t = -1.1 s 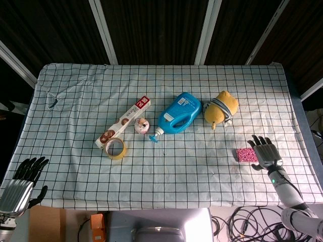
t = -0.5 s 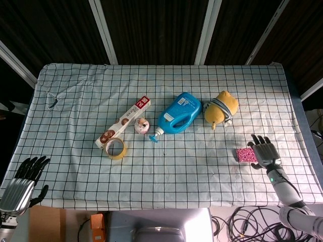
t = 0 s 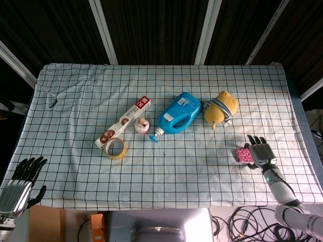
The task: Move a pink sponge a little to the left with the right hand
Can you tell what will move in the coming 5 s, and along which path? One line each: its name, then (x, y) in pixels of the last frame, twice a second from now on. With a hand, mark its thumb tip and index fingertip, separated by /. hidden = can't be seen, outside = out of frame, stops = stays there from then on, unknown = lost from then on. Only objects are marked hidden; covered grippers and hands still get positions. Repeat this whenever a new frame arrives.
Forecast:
pink patterned sponge: (247, 155) (248, 156) (243, 156) (226, 157) (212, 160) stops
pink patterned sponge: hidden hidden hidden hidden (248, 156) (248, 156) (248, 156) (248, 156) (248, 157) (245, 158) (236, 168)
right robot hand: (248, 164)/(245, 146) (249, 164)/(246, 147) (244, 164)/(242, 146) (228, 164)/(224, 148) (223, 168)/(217, 150) (244, 169)/(240, 148) (252, 167)/(249, 148) (251, 165)/(249, 148) (251, 165)/(249, 148) (248, 166)/(246, 149) (240, 175)/(235, 159)

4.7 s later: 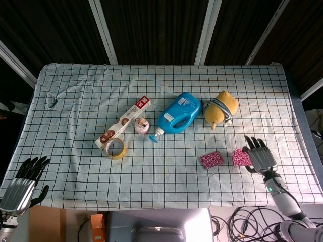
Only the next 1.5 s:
pink patterned sponge: (243, 158) (231, 174) stops
right robot hand: (246, 166)/(243, 150) (236, 180)/(230, 164) (238, 184)/(229, 160) (271, 180)/(276, 151)

